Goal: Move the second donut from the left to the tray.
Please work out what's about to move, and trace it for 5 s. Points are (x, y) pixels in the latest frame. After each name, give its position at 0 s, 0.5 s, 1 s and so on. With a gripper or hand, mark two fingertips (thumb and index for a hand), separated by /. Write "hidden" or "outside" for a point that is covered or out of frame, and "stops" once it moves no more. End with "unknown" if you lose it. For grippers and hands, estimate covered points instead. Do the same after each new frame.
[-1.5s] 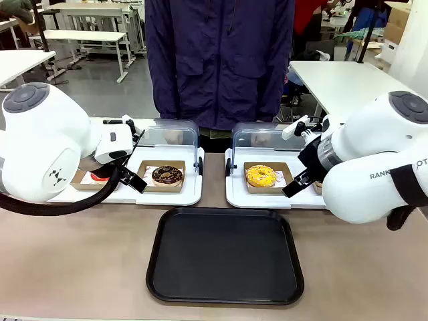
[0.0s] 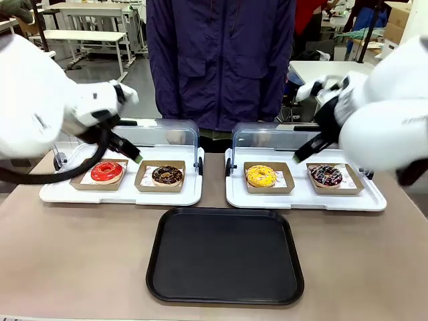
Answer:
hand on the left: (183, 142)/(178, 148) (182, 142)/(178, 148) (182, 142)/(177, 148) (182, 142)/(177, 148) (182, 142)/(177, 148) (182, 142)/(177, 148) (183, 142)/(178, 148) (183, 142)/(178, 148) (182, 142)/(177, 148) (184, 117)/(179, 124) (167, 100)/(166, 120)
robot's left gripper: (138, 159)/(116, 147) (79, 125)/(70, 114) (16, 125)/(20, 108) (13, 128)/(20, 110) stops
robot's right gripper: (320, 146)/(295, 159) (406, 108)/(390, 120) outside outside outside stops

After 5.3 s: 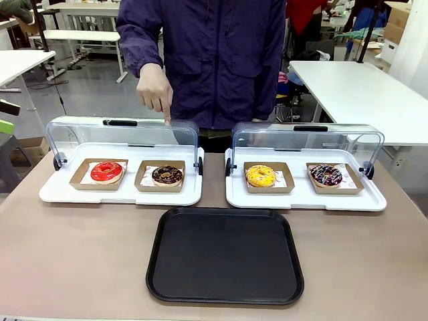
hand on the right: (248, 142)/(252, 147) (239, 138)/(243, 144) (240, 138)/(243, 144) (252, 142)/(256, 148) stops
robot's left gripper: (10, 129)/(17, 111) (10, 129)/(17, 111) (10, 129)/(17, 111) (31, 126)/(41, 104) (79, 155)/(95, 133) (109, 182)/(123, 160) (124, 191)/(136, 168) (123, 190)/(135, 167) (132, 191)/(141, 169) (135, 192)/(143, 170) (138, 196)/(146, 175)

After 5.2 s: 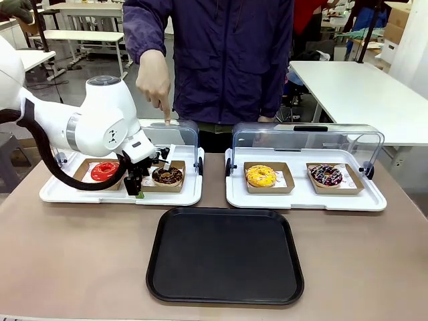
chocolate donut in paper box: (161, 176) (161, 176) (162, 174) (163, 174) (166, 169) (170, 160) (167, 160) (165, 171) (177, 186) (189, 200) (202, 215)
hand on the left: (165, 106)/(168, 125) (165, 106)/(168, 125) (165, 106)/(168, 125) (181, 115)/(177, 124) (183, 133)/(178, 139) (182, 140)/(177, 146) stops
robot's left gripper: (140, 197)/(147, 176) (143, 194)/(148, 180) (144, 190)/(146, 186) (145, 188)/(145, 188) (146, 186)/(146, 186) (153, 171)/(153, 171) (149, 170)/(149, 170) (138, 186)/(138, 185) (140, 202)/(140, 201) (157, 214)/(157, 214) (191, 245)/(191, 245)

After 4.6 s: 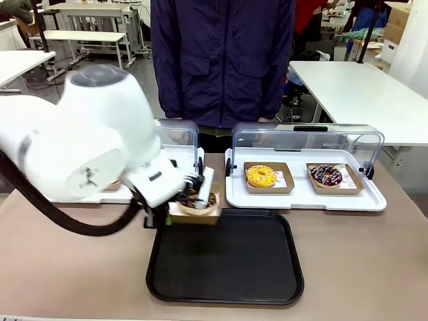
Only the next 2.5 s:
chocolate donut in paper box: (192, 203) (204, 218) (217, 233) (229, 248) stops
robot's left gripper: (167, 221)/(167, 220) (193, 250)/(194, 249) (204, 267)/(204, 266) (205, 274)/(205, 273) (204, 288)/(207, 258) (203, 274)/(204, 249)

